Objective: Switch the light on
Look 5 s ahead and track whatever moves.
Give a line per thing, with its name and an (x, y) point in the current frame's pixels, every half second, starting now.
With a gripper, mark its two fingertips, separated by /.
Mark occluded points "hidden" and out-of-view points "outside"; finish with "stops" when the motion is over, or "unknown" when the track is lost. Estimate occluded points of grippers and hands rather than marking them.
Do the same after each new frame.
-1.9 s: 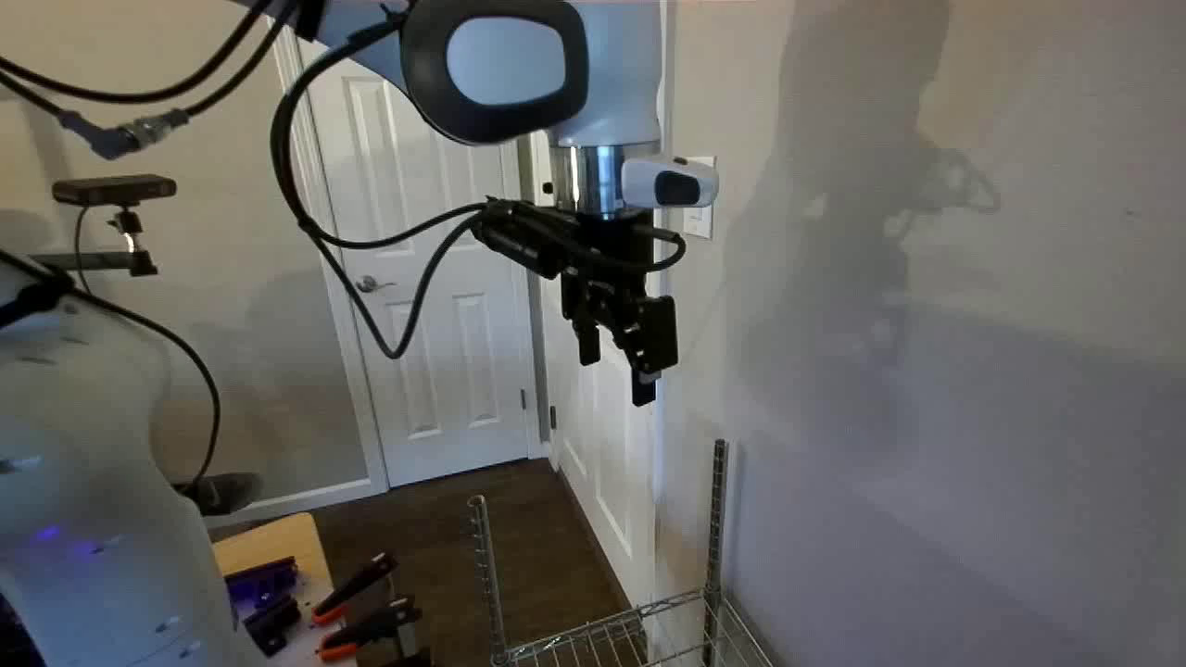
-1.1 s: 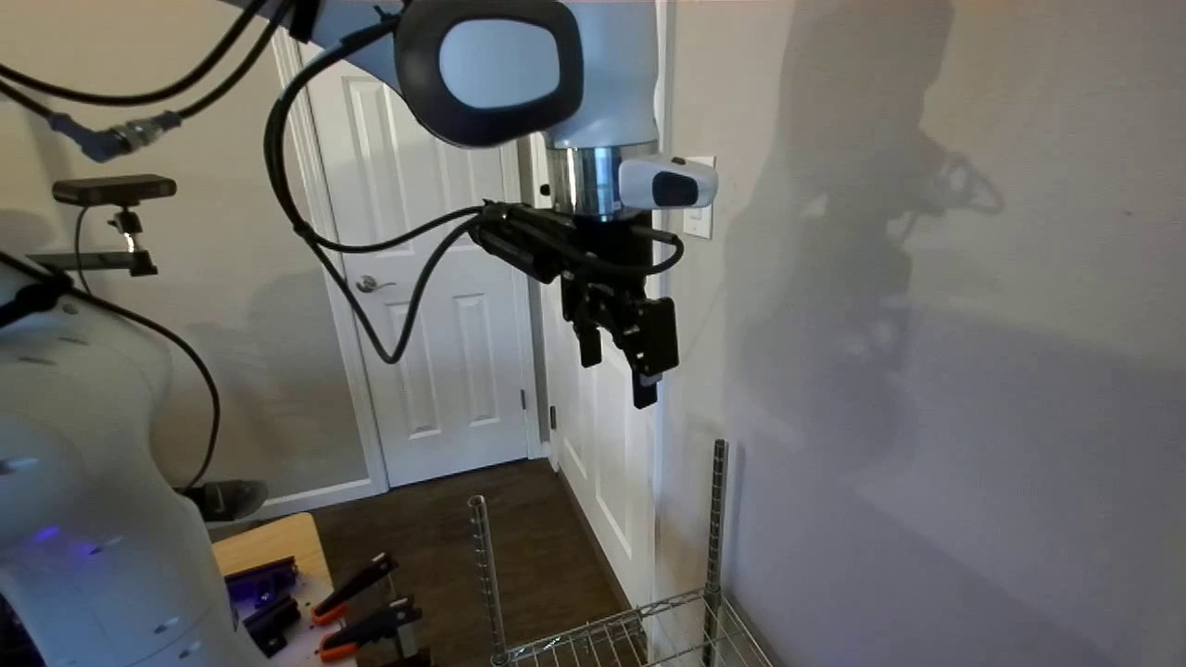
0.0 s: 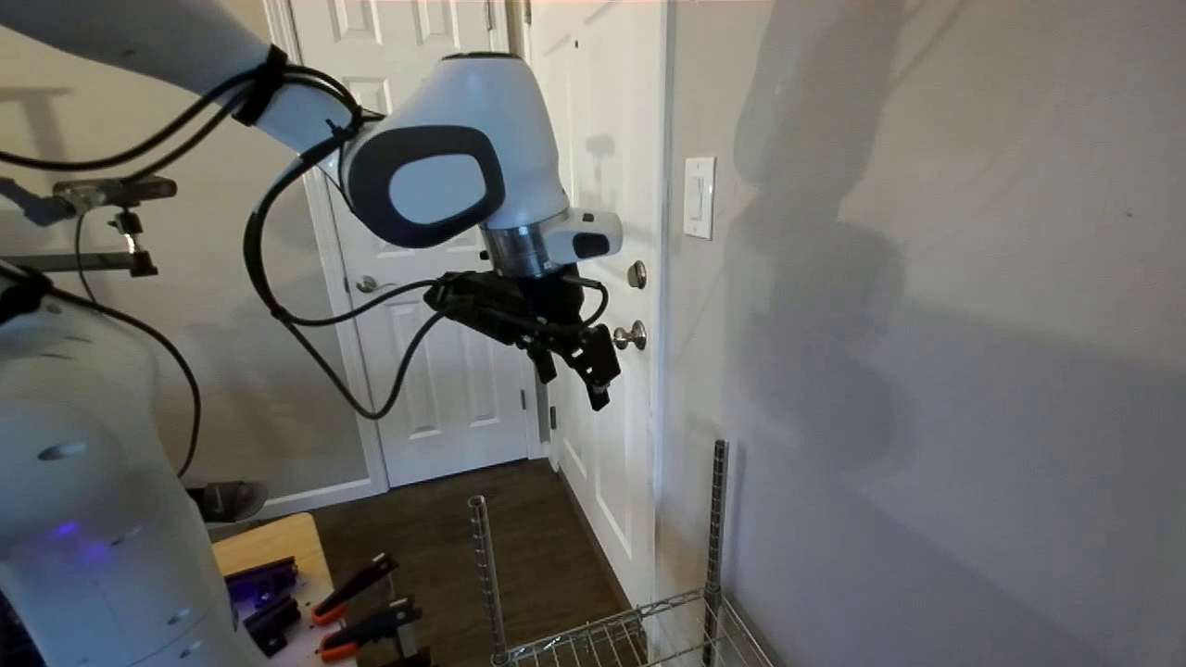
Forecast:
gripper: (599, 404)/(551, 380) (613, 363)/(566, 352) (615, 358)/(568, 348) (615, 342)/(569, 332) (609, 286)/(566, 279) (626, 247)/(582, 241) (634, 216)/(590, 212) (652, 192)/(609, 188) (653, 193)/(612, 189) (654, 193)/(612, 189) (661, 201)/(620, 196)

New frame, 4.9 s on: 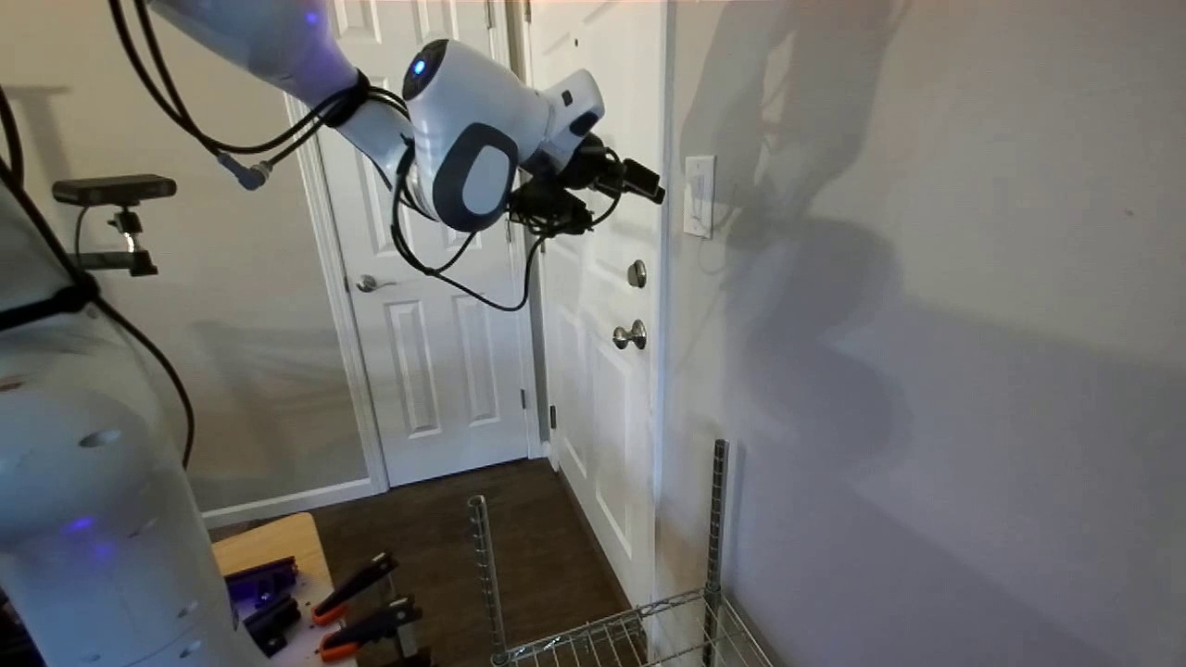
gripper: (658, 197)/(616, 192) (693, 248)/(654, 240) (659, 243)/(625, 235) (628, 248)/(601, 247) (650, 248)/(628, 249) (651, 244)/(630, 244) (664, 235)/(645, 233) (679, 212)/(663, 209) (686, 191)/(670, 188) (688, 175)/(673, 176) (698, 180)/(682, 181)

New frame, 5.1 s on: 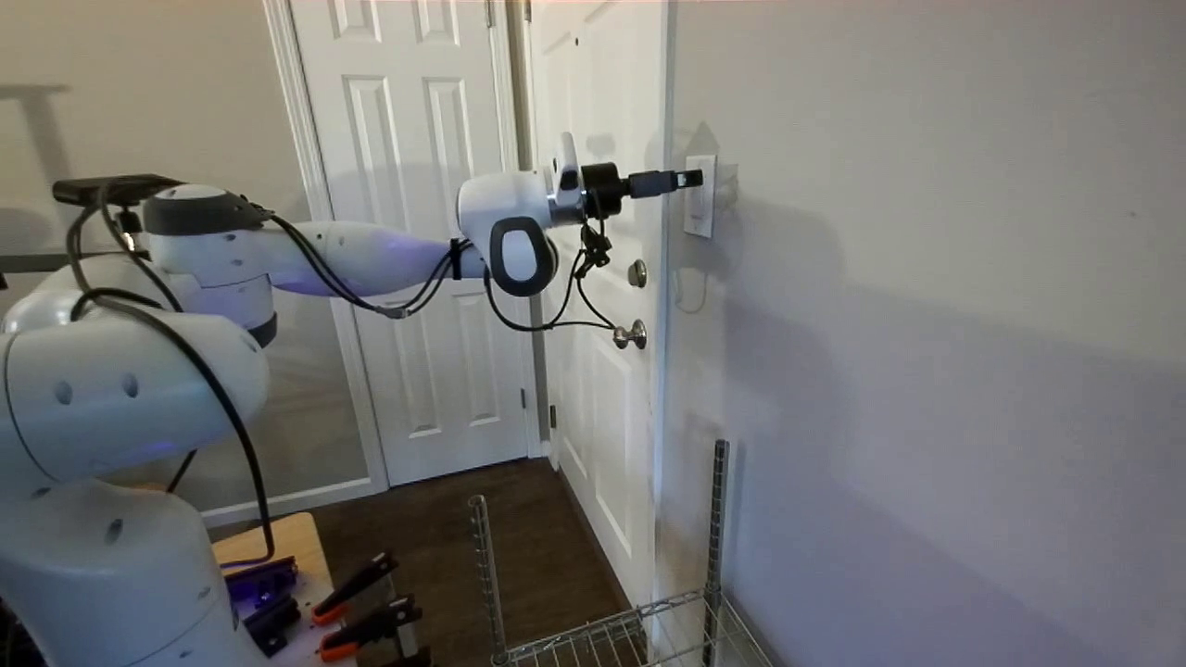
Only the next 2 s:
gripper: (699, 179)/(684, 180) (706, 186)/(690, 187) (708, 186)/(695, 184) (702, 186)/(692, 180) (662, 203)/(656, 194)

